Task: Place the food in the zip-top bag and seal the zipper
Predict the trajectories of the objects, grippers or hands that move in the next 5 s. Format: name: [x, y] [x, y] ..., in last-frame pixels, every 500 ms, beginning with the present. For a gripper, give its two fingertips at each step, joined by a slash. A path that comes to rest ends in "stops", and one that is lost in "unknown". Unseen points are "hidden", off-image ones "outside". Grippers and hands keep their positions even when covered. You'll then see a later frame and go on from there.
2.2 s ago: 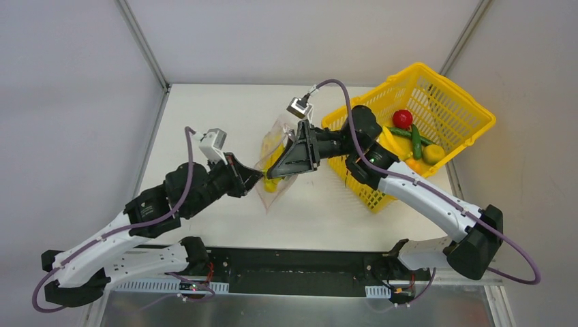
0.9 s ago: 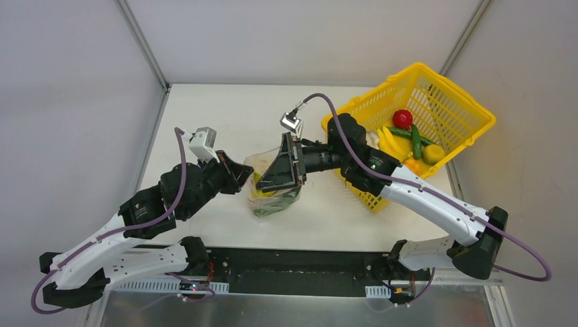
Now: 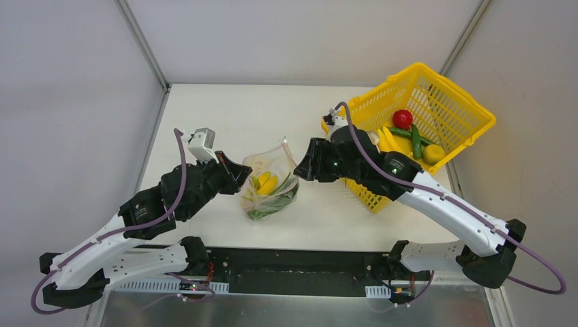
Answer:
clear zip-top bag: [269, 181] [267, 181] [260, 183] [252, 186] [256, 185] [256, 187] stops
corn cob with green husk: [269, 192] [268, 192] [258, 196] [248, 199] [253, 197] [251, 199] stops
white oyster mushroom: [369, 142] [369, 142] [369, 142] [369, 142] [369, 142] [369, 142] [369, 142] [369, 142] [369, 142] [370, 142] [381, 132]
robot's left gripper: [250, 166]/[250, 166] [244, 168]/[244, 168] [224, 167]/[224, 167] [249, 174]/[249, 174] [254, 172]/[254, 172] [249, 172]/[249, 172] [250, 172]/[250, 172] [252, 174]/[252, 174] stops
robot's right gripper: [295, 171]/[305, 171] [290, 172]/[290, 172] [265, 166]/[265, 166] [281, 176]/[281, 176] [289, 171]/[300, 171] [353, 124]/[378, 129] [391, 124]/[413, 136] [376, 136]/[396, 143] [368, 134]/[377, 139] [372, 141]/[372, 141] [386, 128]/[387, 129]

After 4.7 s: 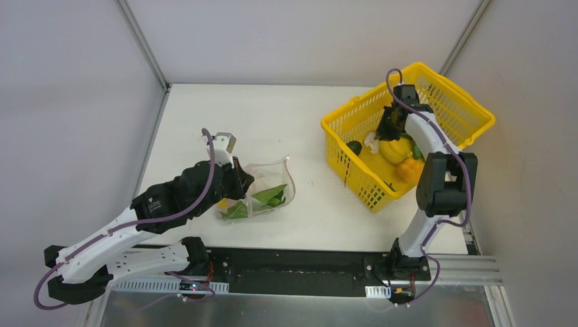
white oyster mushroom: [372, 142] [374, 127] [319, 135] [279, 177] [272, 176] [269, 173] [262, 179] [249, 191] stops
robot's right gripper: [377, 138]/[378, 138] [393, 117]/[394, 117] [317, 142]/[317, 141] [284, 173]/[285, 172] [278, 173]/[280, 171] [275, 170]/[277, 167] [270, 174]/[274, 169] [278, 166]/[292, 153] [367, 112]/[387, 119] [357, 131]/[373, 145] [349, 136]/[364, 152]

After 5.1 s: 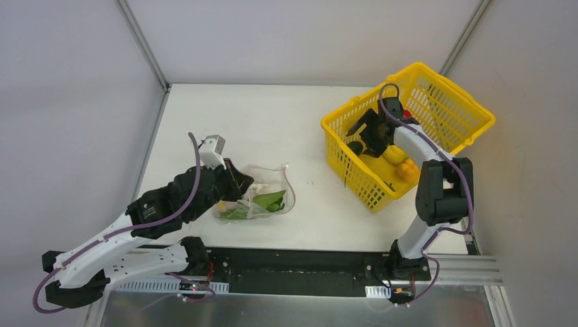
dark green avocado: [355, 147] [355, 147] [356, 146] [360, 144] [370, 123] [330, 130] [293, 183] [278, 194] [270, 202] stops
robot's right gripper: [348, 135]/[363, 151] [347, 141]/[361, 156] [349, 146]/[359, 157] [355, 142]/[364, 152] [372, 117]/[380, 127] [325, 131]/[332, 132] [292, 187]/[296, 178] [274, 191]/[281, 182] [270, 190]/[281, 175] [322, 133]/[343, 128] [361, 139]/[379, 148]

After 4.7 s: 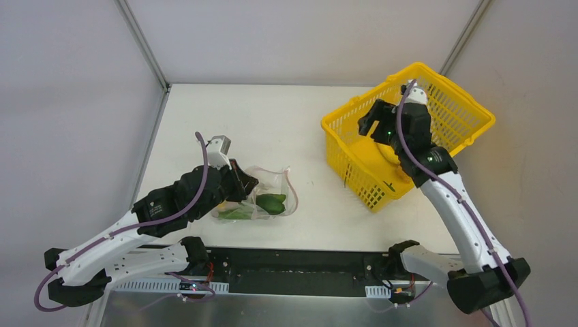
thin red chili pepper: [347, 169] [347, 169] [347, 169] [347, 169] [347, 169] [349, 166] hidden [368, 145] [369, 132] [340, 138] [296, 163]
robot's right gripper: [360, 120]/[381, 126] [356, 147]/[372, 156] [344, 161]/[357, 168] [344, 170]/[354, 174] [348, 169]/[352, 171] [354, 166]/[354, 167] [366, 157]/[367, 157] [374, 141]/[374, 142] [390, 123]/[390, 124] [334, 126]/[335, 126] [291, 158]/[291, 158]

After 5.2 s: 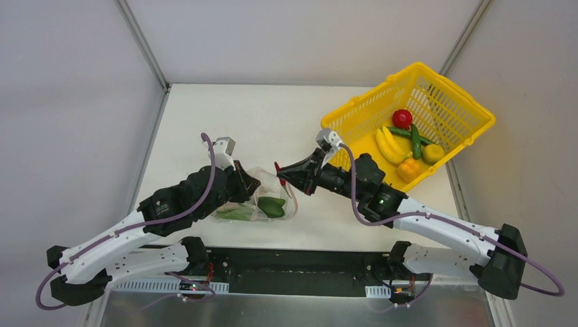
thin red chili pepper: [282, 177] [267, 190] [260, 196] stops
orange bell pepper: [409, 169] [409, 169] [409, 169] [409, 169] [409, 169] [409, 169] [407, 169] [396, 172] [390, 172] [392, 171] [388, 172]
robot's left gripper: [258, 180]/[258, 180] [255, 180]/[255, 180] [252, 180]/[252, 180] [253, 180]/[253, 180] [253, 180]/[253, 180] [249, 180]/[249, 180] [244, 183]/[244, 183] [246, 184]/[246, 184] [251, 184]/[251, 184] stops
robot's right gripper: [278, 172]/[278, 172] [266, 189]/[267, 188] [262, 193]/[268, 180] [295, 149]/[316, 136] [375, 114]/[398, 124] [386, 132]/[410, 144] [397, 151]/[421, 160] [390, 161]/[405, 167] [371, 152]/[386, 160] [385, 145]/[409, 155] [381, 154]/[405, 165]

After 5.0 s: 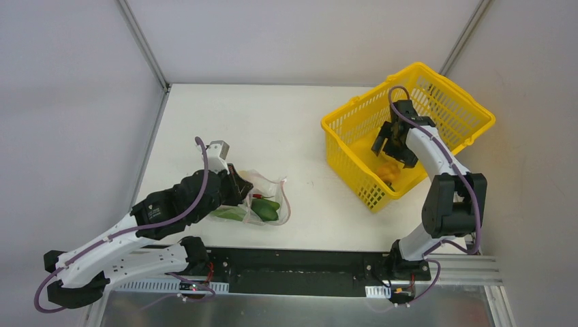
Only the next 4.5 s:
orange bell pepper: [387, 173] [386, 171] [379, 165] [367, 150] [357, 126] [299, 170] [273, 193] [260, 195] [246, 192] [238, 190]
robot's left gripper: [251, 183]/[251, 183] [254, 183]/[254, 183] [254, 183]/[254, 183] [254, 183]/[254, 183] [257, 183]/[257, 183] [258, 183]/[258, 183] [258, 182]/[258, 182] [250, 179]/[250, 179] [236, 175]/[236, 175] [240, 176]/[240, 176]
robot's right gripper: [380, 155]/[404, 166] [380, 164]/[400, 173] [373, 158]/[387, 166] [369, 139]/[381, 146] [362, 120]/[372, 126] [299, 164]/[308, 161] [274, 193]/[285, 186] [253, 196]/[267, 182] [266, 181]/[281, 164] [379, 114]/[402, 124]

